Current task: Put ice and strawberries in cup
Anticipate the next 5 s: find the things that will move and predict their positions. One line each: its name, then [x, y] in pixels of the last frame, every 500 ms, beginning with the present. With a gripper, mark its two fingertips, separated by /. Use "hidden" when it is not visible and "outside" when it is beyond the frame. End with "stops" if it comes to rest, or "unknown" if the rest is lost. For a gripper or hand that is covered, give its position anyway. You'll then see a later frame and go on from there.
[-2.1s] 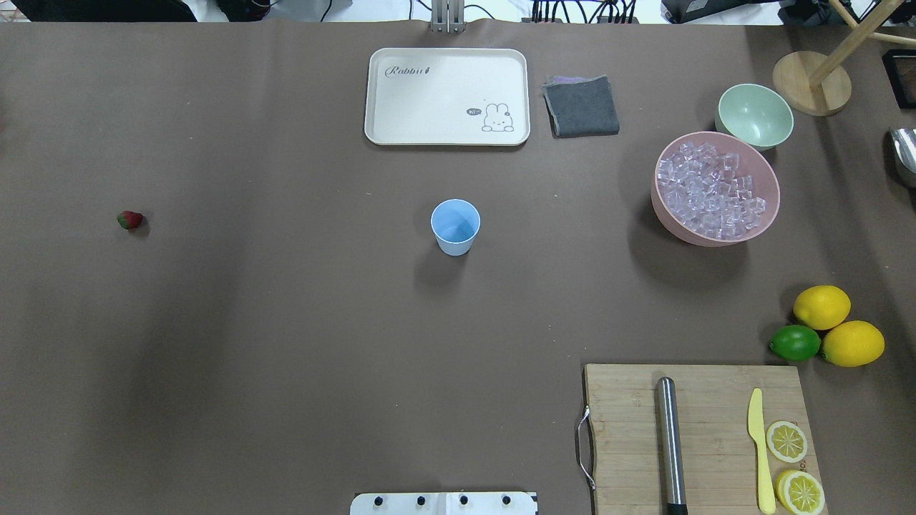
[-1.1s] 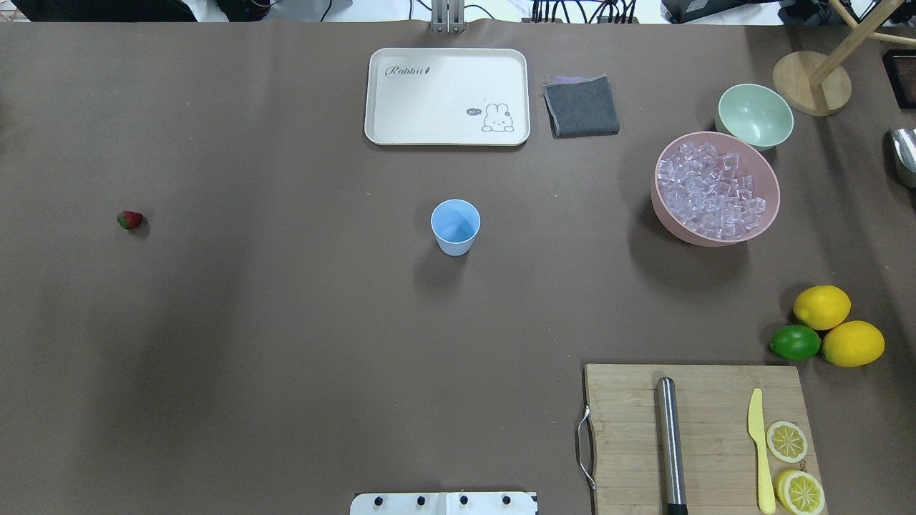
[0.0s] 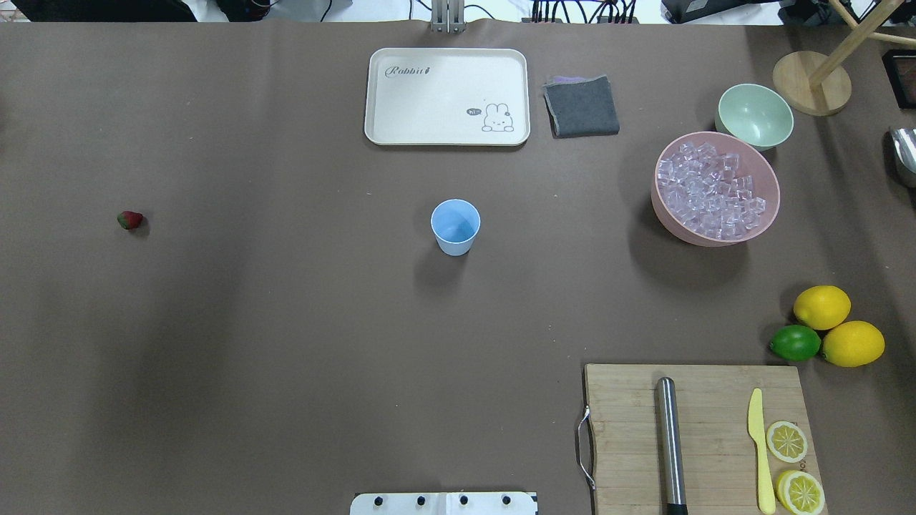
robot's right gripper: outside outside outside outside outside outside outside [871, 147]/outside [767, 147]/[820, 145] [724, 163]/[772, 158] [696, 174]/[739, 169]

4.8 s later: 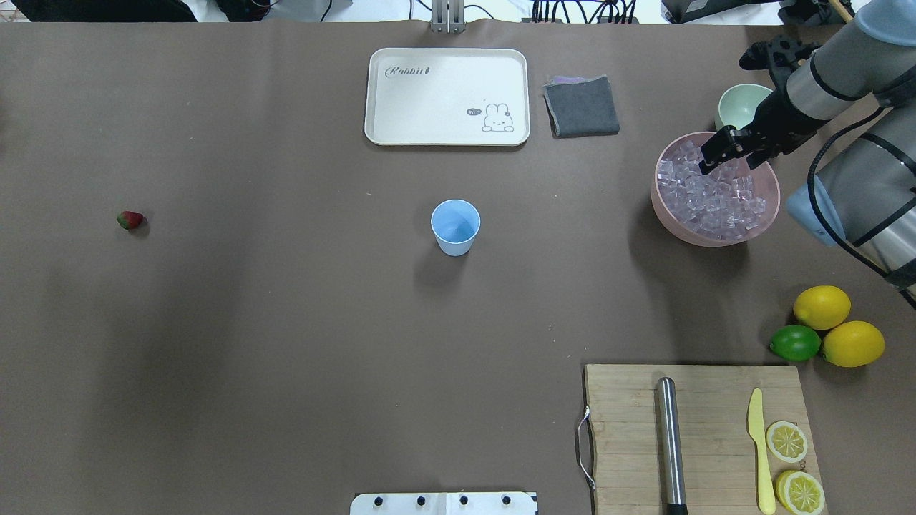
clear ice cube: [700, 200] [700, 200] [700, 200] [700, 200] [700, 200] [700, 200] [700, 199] [696, 188] [688, 165] [631, 169] [557, 182]
robot's right gripper: [705, 170]/[749, 165] [690, 182]/[732, 177] [684, 190]/[726, 185] [682, 190]/[723, 184] [681, 193]/[722, 187] [682, 199]/[712, 194] [688, 198]/[702, 196] [692, 187]/[704, 185] [684, 165]/[696, 163] [620, 141]/[632, 140] [540, 166]/[554, 166]

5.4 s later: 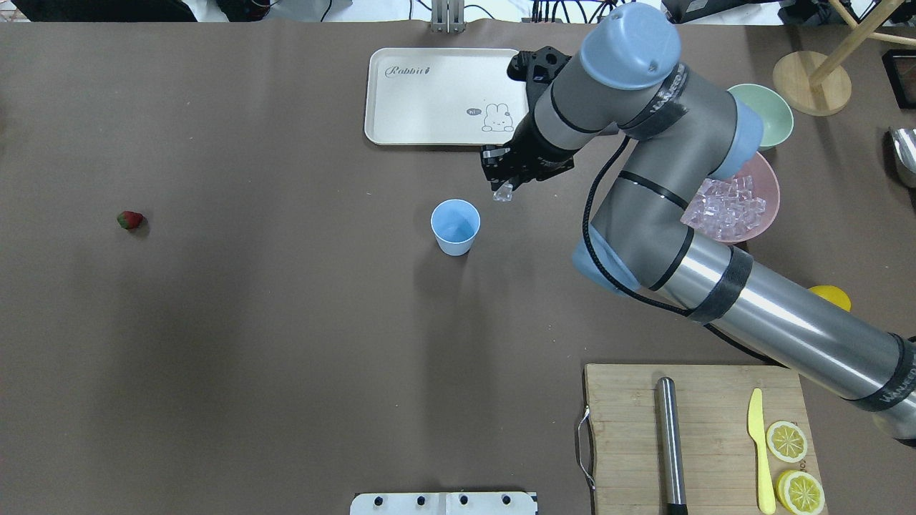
clear ice cube: [502, 192] [476, 209] [463, 218] [459, 220] [455, 223] [450, 231] stops
robot's right gripper: [489, 188]/[503, 188] [461, 206]/[476, 206] [457, 209]/[472, 208] [451, 212]/[465, 211] [441, 206]/[475, 205] [481, 169]/[535, 171] [617, 148]/[671, 144] [718, 186]/[774, 172] [710, 176]/[761, 163] [702, 177]/[749, 165] [697, 182]/[744, 172]

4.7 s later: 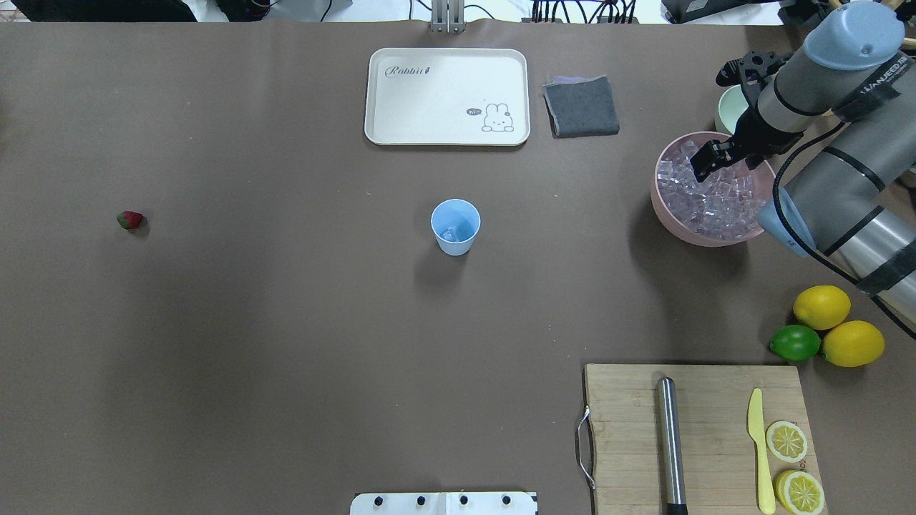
clear ice cube: [720, 200] [720, 200] [720, 201] [718, 204] [720, 207] [720, 207] [720, 206] [695, 180] [658, 143] [582, 140] [532, 164]
robot's right gripper: [700, 178]/[747, 166] [697, 185]/[743, 175] [698, 199]/[746, 190] [690, 212]/[738, 202] [694, 216]/[737, 206] [699, 216]/[733, 209] [711, 212]/[722, 209] [712, 195]/[724, 193] [648, 147]/[660, 145] [540, 146]/[553, 146] [474, 184]/[486, 185]

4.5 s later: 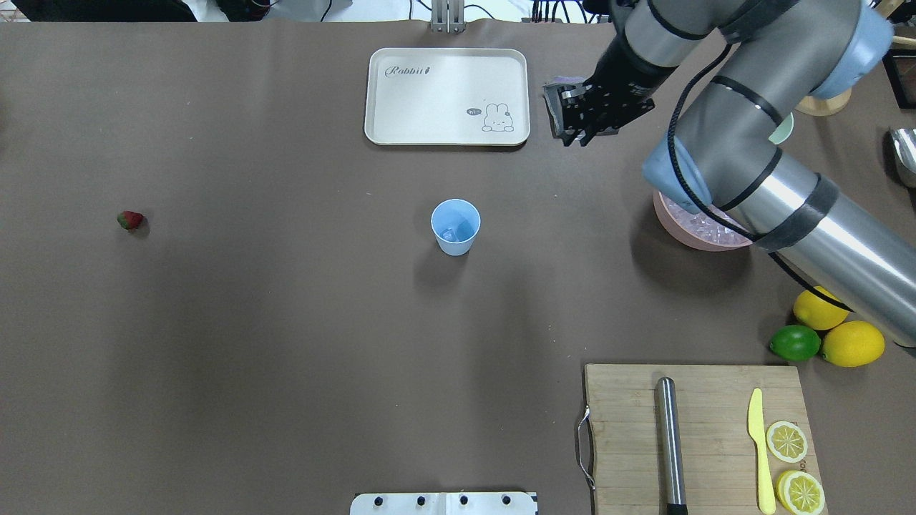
clear ice cube: [575, 140] [528, 166] [481, 191] [457, 204] [457, 212] [459, 225] stops
robot's right gripper: [533, 148]/[545, 149] [470, 187]/[482, 187] [454, 199]/[466, 200] [450, 204]/[462, 204] [448, 201]/[469, 203] [447, 189]/[498, 194] [525, 136]/[576, 142] [649, 117]/[701, 113] [698, 130]/[748, 113] [701, 136]/[750, 116] [692, 149]/[740, 131]

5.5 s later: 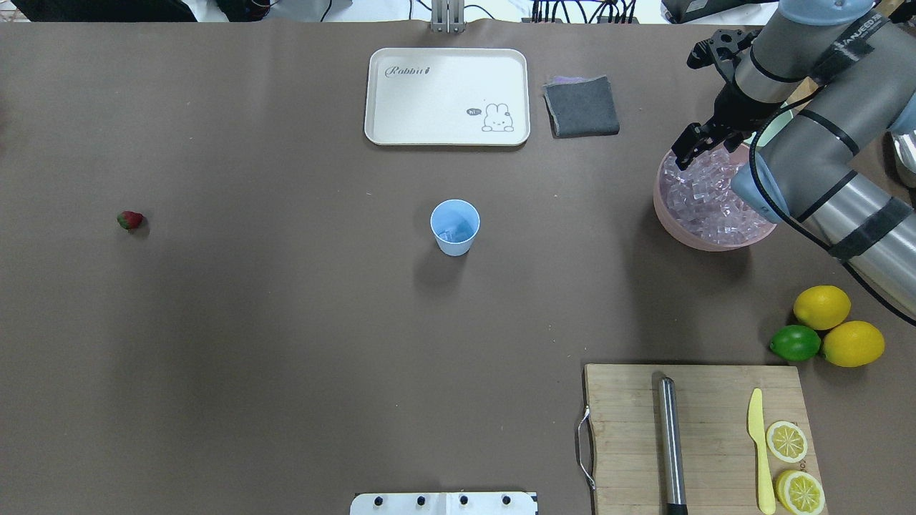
clear ice cube: [703, 193] [703, 193] [703, 193] [703, 193] [703, 193] [703, 193] [702, 196] [702, 198] [701, 200] [694, 193] [654, 180]
robot's right gripper: [681, 167]/[726, 150] [679, 180]/[722, 164] [680, 185]/[721, 170] [688, 187]/[714, 178] [695, 190]/[716, 183] [685, 195]/[711, 188] [685, 200]/[711, 193] [688, 203]/[714, 197] [693, 202]/[704, 199] [693, 192]/[705, 189] [631, 183]/[644, 182]

